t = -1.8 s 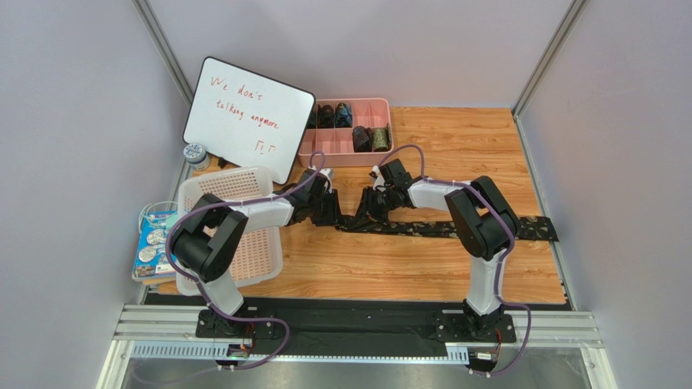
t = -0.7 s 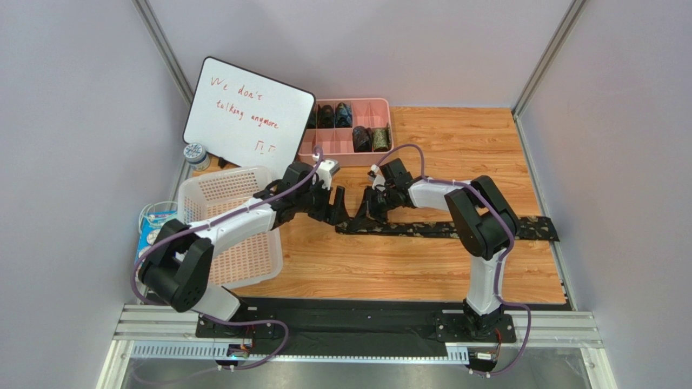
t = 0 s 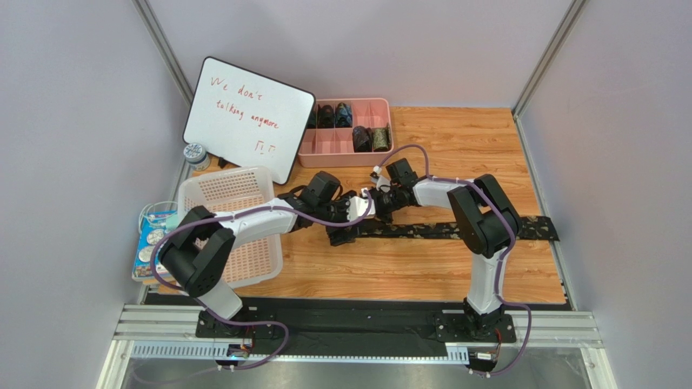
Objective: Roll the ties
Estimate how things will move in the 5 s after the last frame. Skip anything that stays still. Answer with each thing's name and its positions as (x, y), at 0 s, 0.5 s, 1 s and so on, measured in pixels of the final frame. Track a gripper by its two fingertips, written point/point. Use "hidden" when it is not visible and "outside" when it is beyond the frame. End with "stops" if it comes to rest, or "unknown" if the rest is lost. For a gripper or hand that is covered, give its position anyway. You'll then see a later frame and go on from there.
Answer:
robot's left gripper: (352, 217)/(355, 241) (354, 215)/(352, 239) (357, 225)/(356, 242) (372, 228)/(371, 233) (374, 227)/(374, 232) (369, 227)/(370, 237) (360, 218)/(365, 240) (371, 223)/(372, 239) (370, 229)/(370, 236) (370, 229)/(370, 236) (365, 224)/(367, 239)
robot's right gripper: (356, 229)/(356, 229) (359, 230)/(359, 230) (367, 232)/(367, 232) (380, 231)/(381, 231) (380, 225)/(386, 229) (384, 228)/(384, 228) (384, 227)/(384, 227) (383, 229)/(383, 229) (379, 225)/(387, 229) (375, 227)/(382, 231) (381, 231)/(381, 231)

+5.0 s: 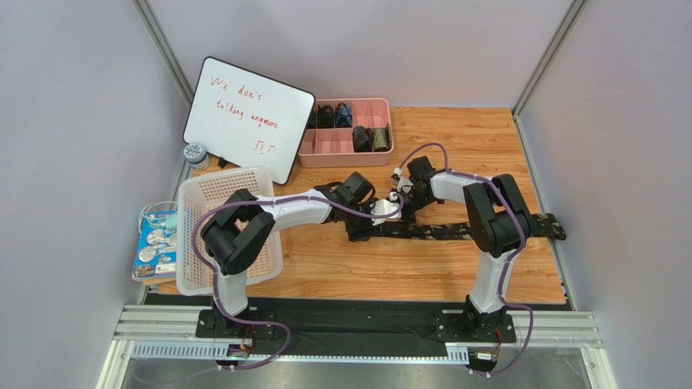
robot's left gripper: (365, 224)/(367, 239) (371, 211)/(375, 223) (365, 223)/(369, 232) (366, 225)/(369, 233) (363, 224)/(367, 232) (363, 224)/(367, 231) (364, 223)/(368, 230) (364, 222)/(369, 231) (342, 216)/(355, 223) (349, 225)/(354, 225) (359, 220)/(359, 220)

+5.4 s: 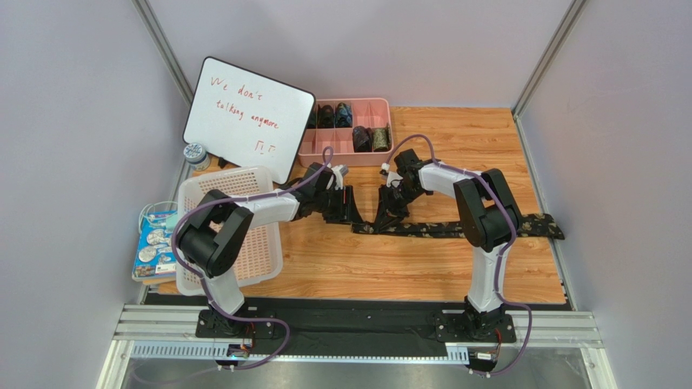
robot's left gripper: (351, 222)/(362, 221) (347, 225)/(363, 224) (359, 224)/(361, 224) (350, 224)/(358, 226) (353, 227)/(354, 227) (358, 223)/(358, 223) (375, 222)/(375, 222) stops

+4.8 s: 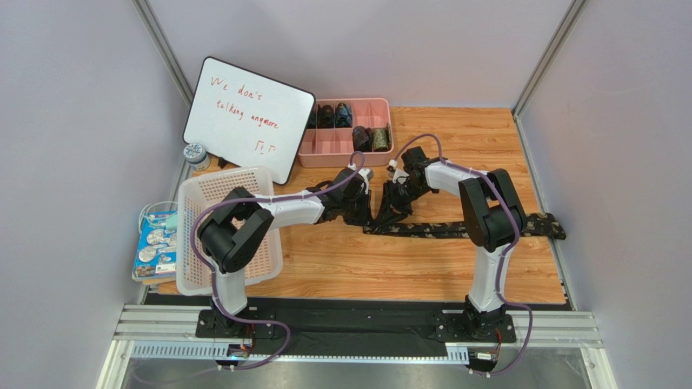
robot's left gripper: (373, 225)/(373, 225) (365, 223)/(375, 226) (352, 222)/(363, 239) (363, 227)/(369, 241) (366, 225)/(370, 239) (367, 229)/(367, 232) (367, 229)/(368, 232) (367, 229)/(368, 232) (367, 229)/(368, 231) (366, 227)/(368, 240) (359, 218)/(364, 235)

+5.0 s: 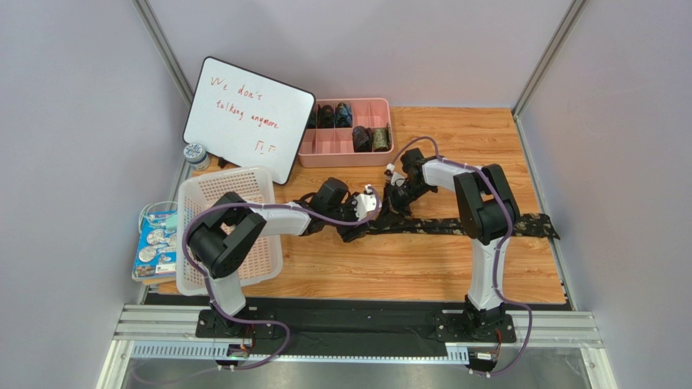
robot's left gripper: (359, 219)/(365, 235) (371, 218)/(375, 236) (374, 227)/(375, 230) (371, 231)/(371, 232) (356, 220)/(362, 241) (366, 222)/(370, 236) (369, 228)/(371, 235) (370, 231)/(372, 237) stops

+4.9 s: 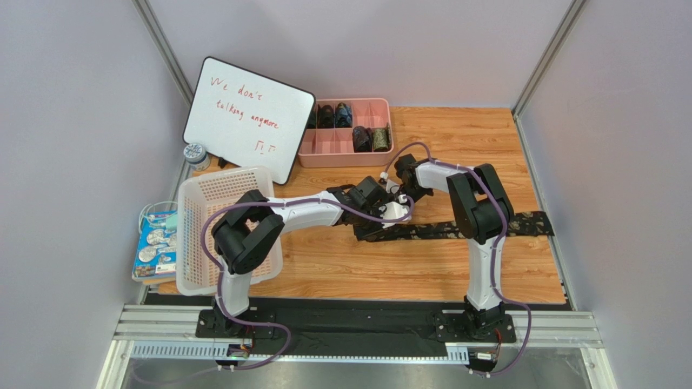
robot's left gripper: (372, 234)/(373, 240) (371, 237)/(371, 243) (374, 237)/(374, 243) (374, 237)/(374, 244) (374, 238)/(374, 244) (373, 237)/(373, 244) (364, 233)/(366, 249) (371, 217)/(376, 238) (381, 232)/(382, 237) (377, 234)/(378, 238) (376, 236)/(376, 240)
robot's right gripper: (375, 237)/(375, 237) (374, 238)/(378, 239) (383, 232)/(388, 234) (383, 234)/(389, 239) (378, 234)/(383, 238) (380, 236)/(380, 236) (384, 238)/(384, 238) (385, 237)/(385, 237) (384, 235)/(384, 235) (391, 230)/(395, 232) (381, 235)/(385, 237)

